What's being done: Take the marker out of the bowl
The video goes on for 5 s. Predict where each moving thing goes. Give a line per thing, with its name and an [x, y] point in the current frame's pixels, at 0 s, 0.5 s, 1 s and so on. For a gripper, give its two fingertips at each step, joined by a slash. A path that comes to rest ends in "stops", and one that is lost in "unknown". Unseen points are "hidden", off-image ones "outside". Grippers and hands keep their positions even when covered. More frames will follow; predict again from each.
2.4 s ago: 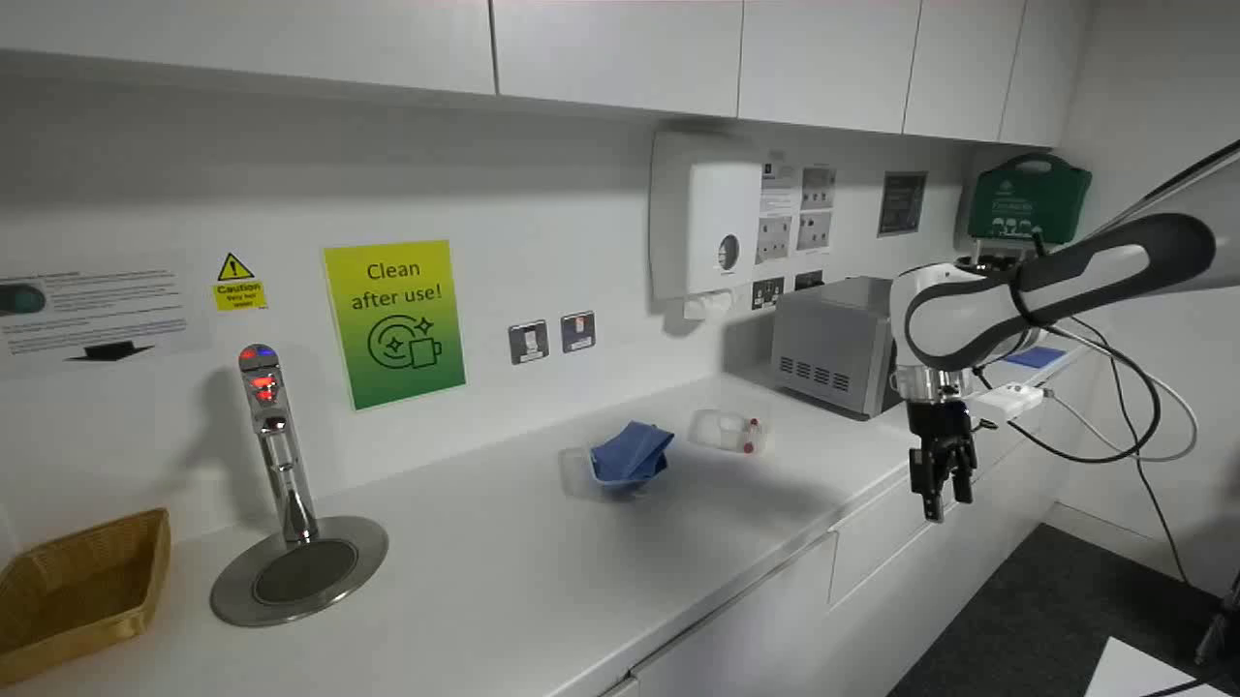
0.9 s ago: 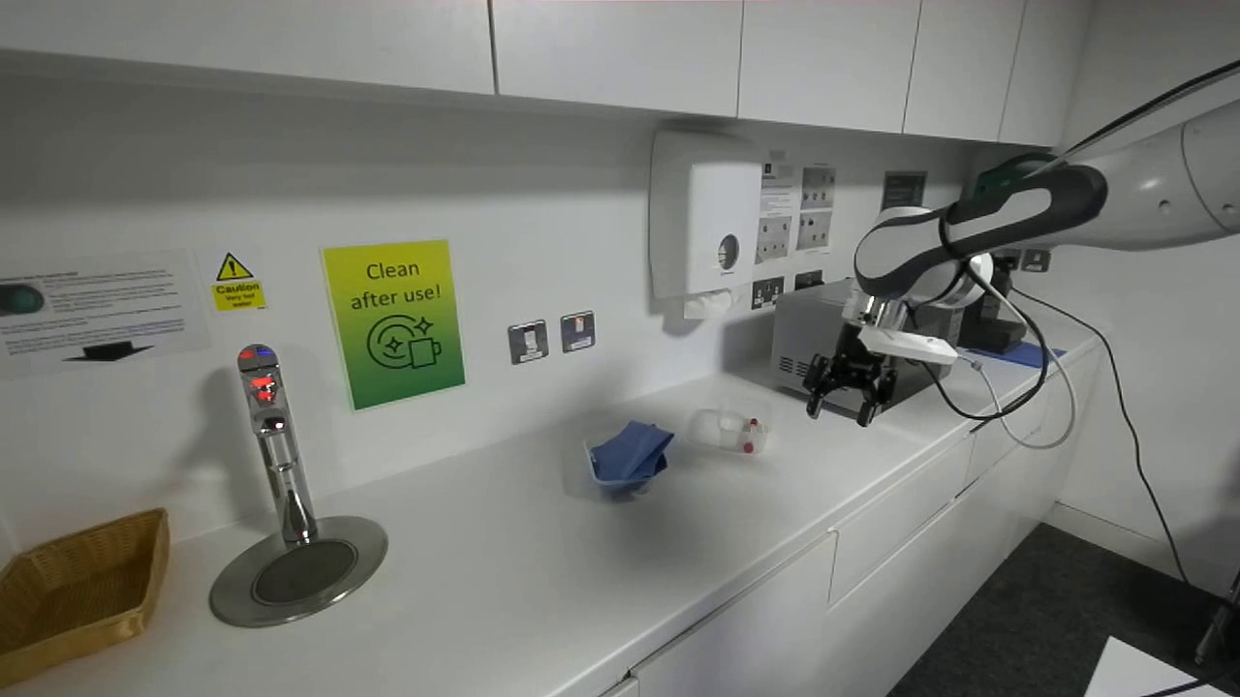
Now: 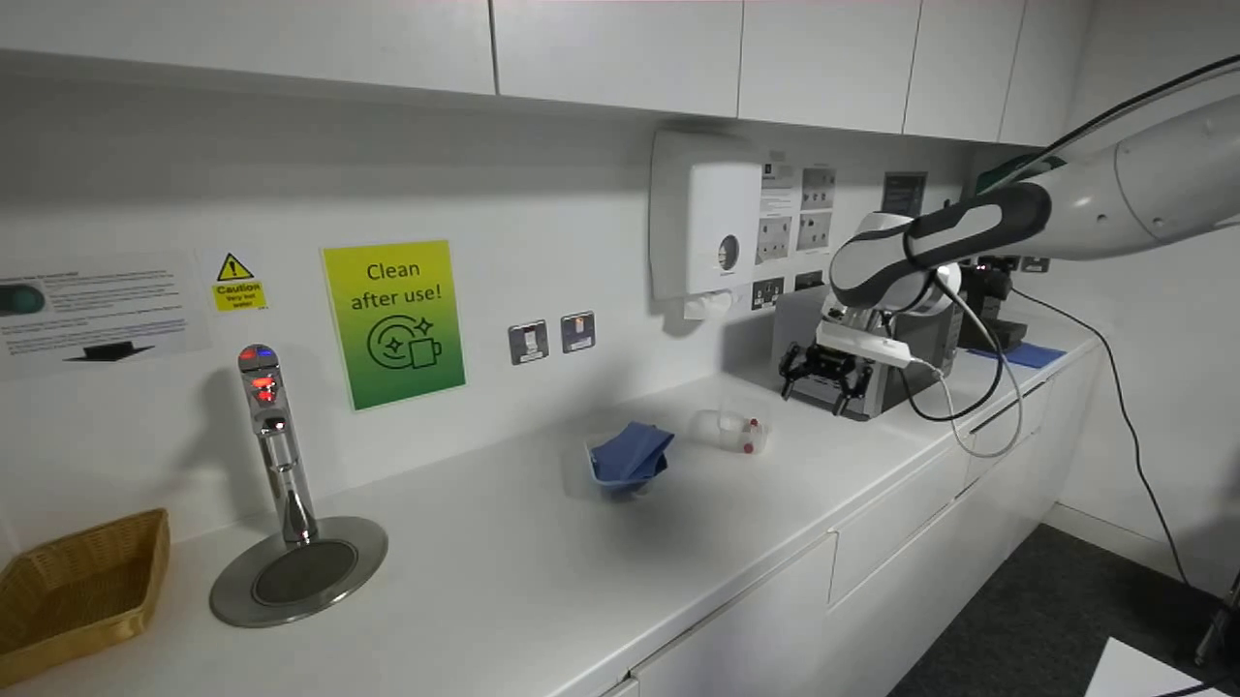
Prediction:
gripper: [833, 413]/[786, 400] [818, 398]/[772, 385] [809, 387]/[765, 375] [799, 396]/[757, 385] [795, 405]/[754, 397] [783, 421]/[762, 418] [784, 420]/[758, 416] [774, 411]/[748, 406] [770, 410]/[744, 405] [770, 417]/[746, 413] [771, 420]/[747, 416]

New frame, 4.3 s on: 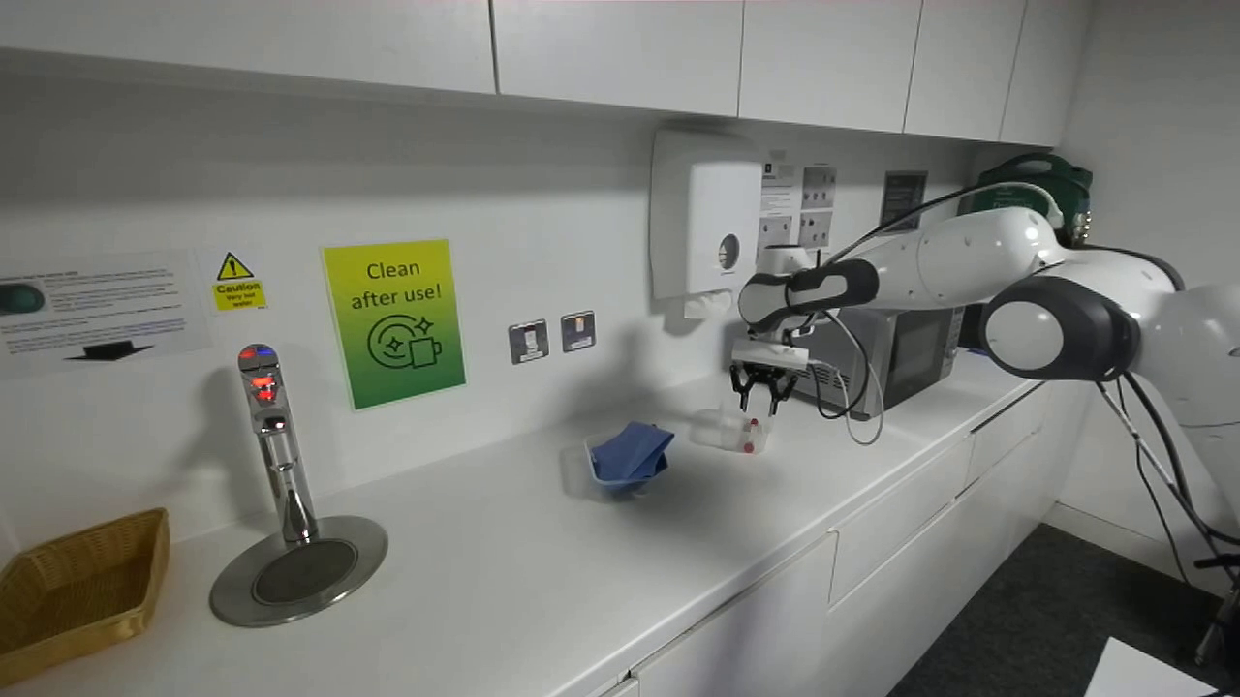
white marker with red cap: [752, 436] [753, 436] [754, 436] [755, 436] [759, 436] [764, 437] [768, 436] [769, 436] [764, 419] [750, 406] [735, 419]
clear plastic bowl: [730, 430] [733, 431] [735, 432] [738, 432] [744, 432] stops
gripper: [770, 415]/[745, 410] [771, 421]/[747, 416] [770, 421]/[746, 417] [766, 433]/[742, 429] [770, 438]/[746, 434] [774, 438]/[749, 433] [781, 444]/[754, 441] [775, 447]/[765, 446] [769, 429]/[759, 428] [754, 407]/[745, 406] [734, 427]/[725, 427]

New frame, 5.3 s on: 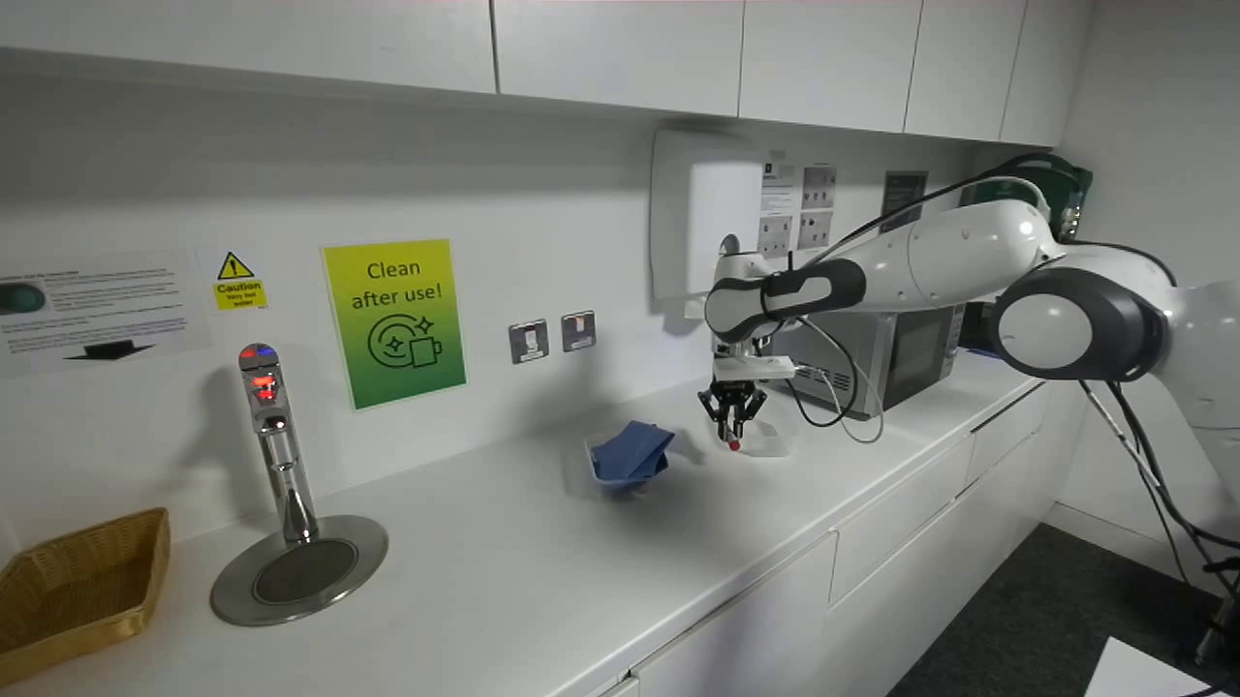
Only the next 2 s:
gripper: [735, 439]/[725, 440] [742, 456]/[732, 457] [747, 464]/[736, 465] [750, 441]/[718, 445] [767, 404]/[723, 407]

